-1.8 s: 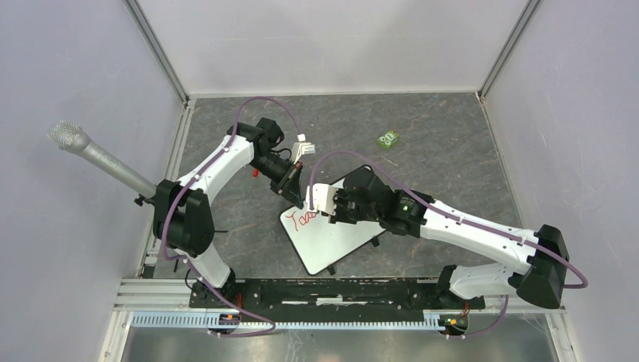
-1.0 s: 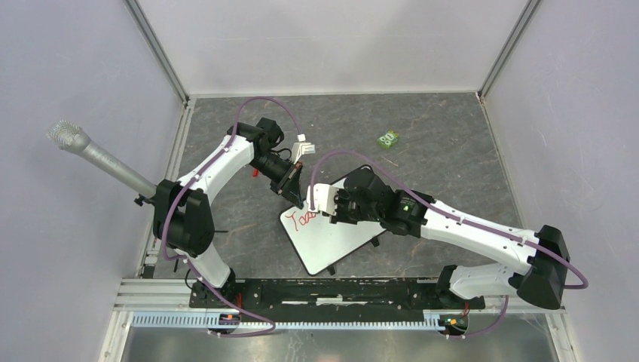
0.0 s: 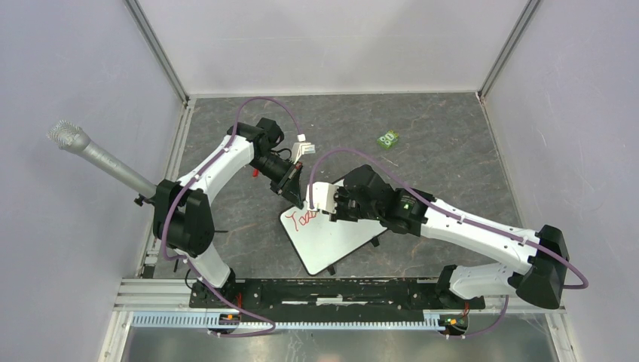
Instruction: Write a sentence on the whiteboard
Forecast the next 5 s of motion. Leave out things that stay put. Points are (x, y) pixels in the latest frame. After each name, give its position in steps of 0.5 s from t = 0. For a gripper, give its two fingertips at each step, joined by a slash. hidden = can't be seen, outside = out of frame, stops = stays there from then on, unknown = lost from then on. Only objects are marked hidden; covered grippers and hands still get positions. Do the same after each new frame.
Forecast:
white marker with red tip: (329, 213) (329, 211) (333, 213) (334, 208) (336, 209) (334, 220) (332, 216) (345, 211) (353, 205) (353, 202) (349, 196)
robot's right gripper: (331, 204)/(331, 202) (332, 203)/(333, 200) (335, 207)/(336, 205) (337, 196)/(337, 194) (338, 201)/(338, 198) (336, 217)/(336, 215) (330, 212)/(330, 210) (342, 209)/(342, 207) (349, 205)/(349, 203) (348, 200)/(348, 198) (345, 193)/(346, 190)

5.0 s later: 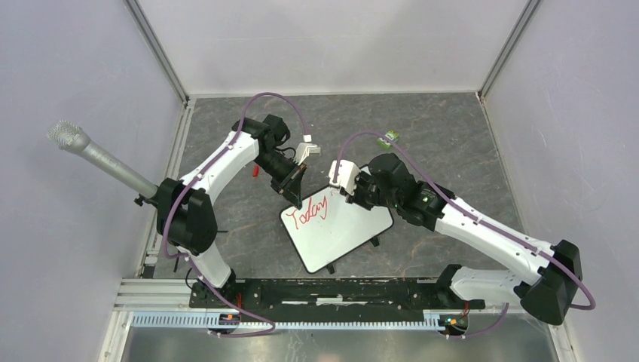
white marker with red tip: (348, 196) (350, 200) (350, 204) (350, 208) (350, 202) (352, 204) (351, 208) (348, 213) (354, 206) (354, 203) (352, 200)
robot's right gripper: (345, 192)/(346, 189) (344, 190)/(345, 188) (347, 203)/(348, 200) (347, 207)/(348, 205) (348, 198)/(349, 196) (351, 199)/(351, 197) (348, 207)/(349, 205) (346, 212)/(346, 209) (352, 204)/(353, 202) (352, 201)/(353, 198) (350, 196)/(351, 194)

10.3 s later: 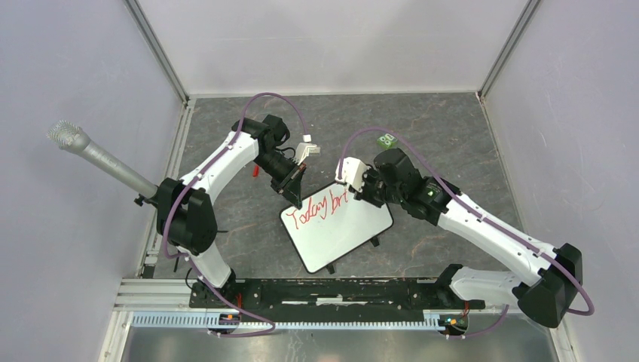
white marker with red tip: (355, 193) (362, 189) (367, 186) (367, 189) (367, 191) (366, 193) (366, 196) (366, 190) (366, 188) (368, 191) (371, 188)
robot's right gripper: (358, 191)/(358, 188) (359, 189)/(360, 187) (365, 187)/(365, 184) (364, 190)/(365, 188) (364, 190)/(365, 188) (363, 191)/(363, 189) (364, 196)/(365, 194) (363, 189)/(364, 187) (365, 186)/(366, 184) (367, 193)/(368, 191) (369, 185)/(370, 182)

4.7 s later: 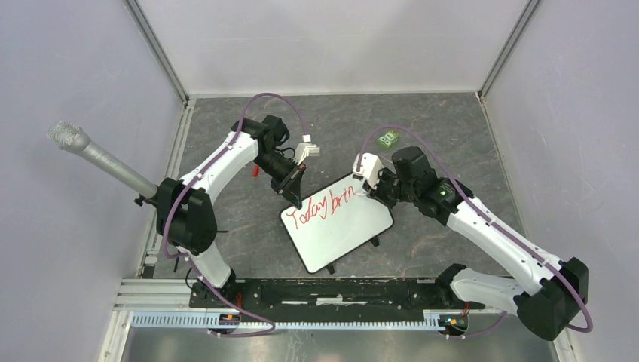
white marker with red tip: (369, 194) (372, 185) (370, 184) (370, 188) (371, 190) (372, 189) (372, 189) (370, 190) (377, 183) stops
robot's right gripper: (368, 193)/(369, 191) (370, 184)/(371, 182) (369, 184)/(370, 182) (368, 188)/(369, 186) (372, 186)/(373, 184) (372, 182)/(373, 180) (374, 191)/(375, 189) (367, 198)/(368, 195) (377, 183)/(378, 181) stops

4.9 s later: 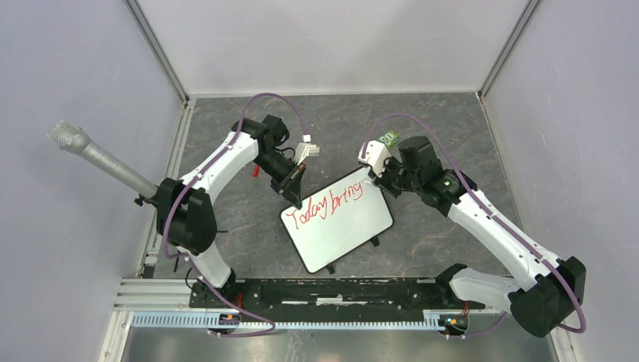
white marker with red tip: (376, 180) (377, 185) (377, 189) (372, 197) (360, 216) (348, 237) (341, 243) (336, 244) (332, 246) stops
robot's right gripper: (374, 182)/(375, 180) (377, 184)/(378, 182) (378, 189)/(379, 187) (372, 194)/(373, 192) (358, 214)/(358, 211) (344, 236)/(344, 234) (338, 235)/(337, 233) stops

